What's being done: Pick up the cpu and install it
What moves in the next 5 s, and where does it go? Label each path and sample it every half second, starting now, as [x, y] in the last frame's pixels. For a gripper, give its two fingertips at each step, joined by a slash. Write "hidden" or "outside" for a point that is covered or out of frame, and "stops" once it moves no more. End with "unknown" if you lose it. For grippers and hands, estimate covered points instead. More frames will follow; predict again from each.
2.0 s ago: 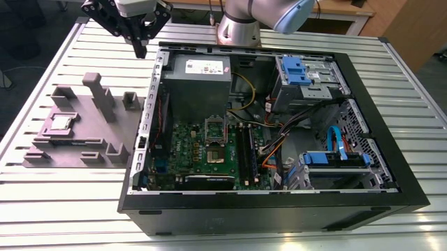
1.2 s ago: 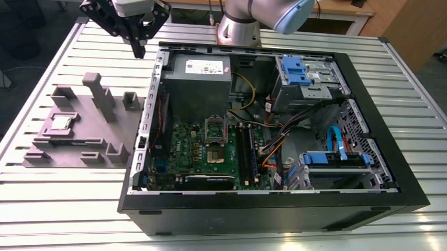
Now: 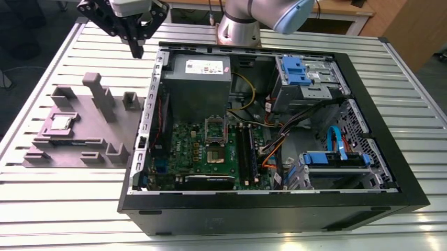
gripper: [139, 56]/[139, 56] [138, 56]/[138, 56] [137, 56]/[137, 56] [136, 56]/[136, 56] [135, 56]/[135, 56] [134, 56]/[134, 56] [133, 56]/[132, 56] [131, 56]/[131, 56] [130, 56]/[129, 56] [128, 56]/[127, 55] [125, 56]/[125, 55]

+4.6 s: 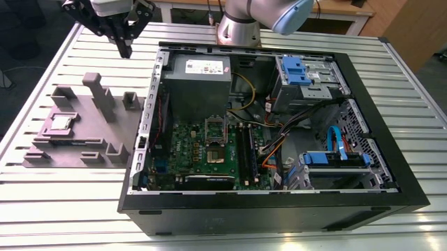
gripper: [127, 56]/[127, 55] [125, 56]/[125, 56] [123, 56]/[123, 56] [121, 56]/[120, 56] [119, 56]/[118, 56] [117, 56]/[116, 56] [115, 56]/[115, 55] [113, 56]/[113, 55] [111, 56]/[111, 55] [109, 56]/[109, 56] [107, 56]/[107, 56]

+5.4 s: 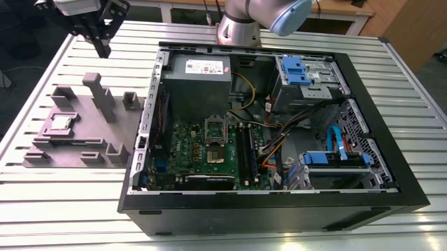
gripper: [106, 56]/[105, 56] [103, 56]/[103, 56] [101, 56]/[101, 56] [100, 56]/[100, 56] [99, 56]/[99, 56] [99, 56]/[98, 56] [98, 56]/[97, 56] stops

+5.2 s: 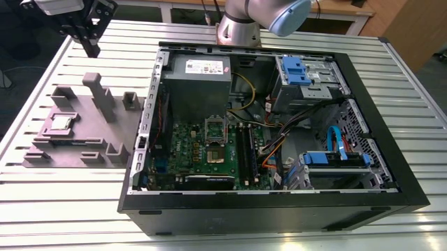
gripper: [95, 55]/[94, 55] [94, 55]/[93, 55] [93, 55]/[92, 55] [92, 55]/[91, 55] [91, 55]/[91, 55] [90, 55]/[89, 55] [88, 55]/[87, 55] [86, 55]/[86, 55] [84, 55]/[84, 55] [83, 55]/[82, 55] [80, 55]/[79, 55]

